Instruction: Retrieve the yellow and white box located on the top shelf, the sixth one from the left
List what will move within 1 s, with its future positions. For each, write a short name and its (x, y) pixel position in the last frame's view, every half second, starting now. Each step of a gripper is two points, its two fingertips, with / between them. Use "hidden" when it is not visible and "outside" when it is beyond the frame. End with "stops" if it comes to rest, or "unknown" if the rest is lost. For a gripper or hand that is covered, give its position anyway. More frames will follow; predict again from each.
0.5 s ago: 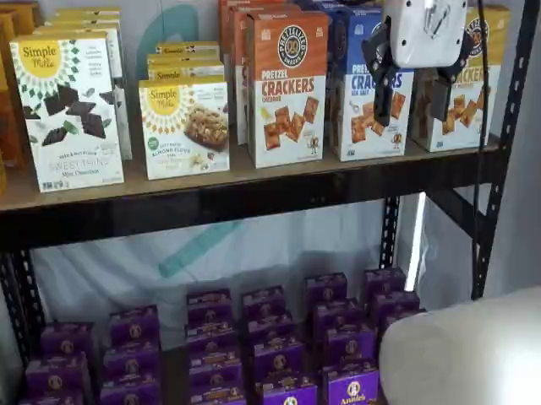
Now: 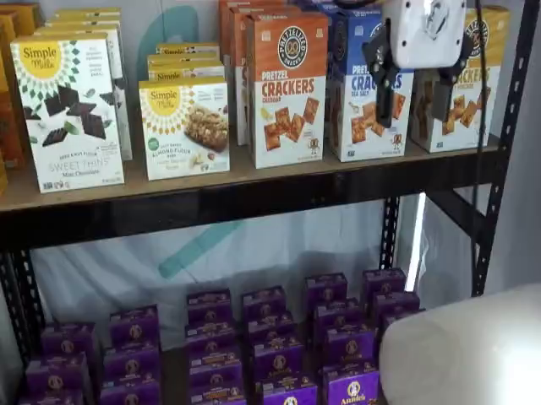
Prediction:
robot gripper: (384, 127)/(440, 121) (399, 121)/(452, 110) (418, 98)/(467, 94)

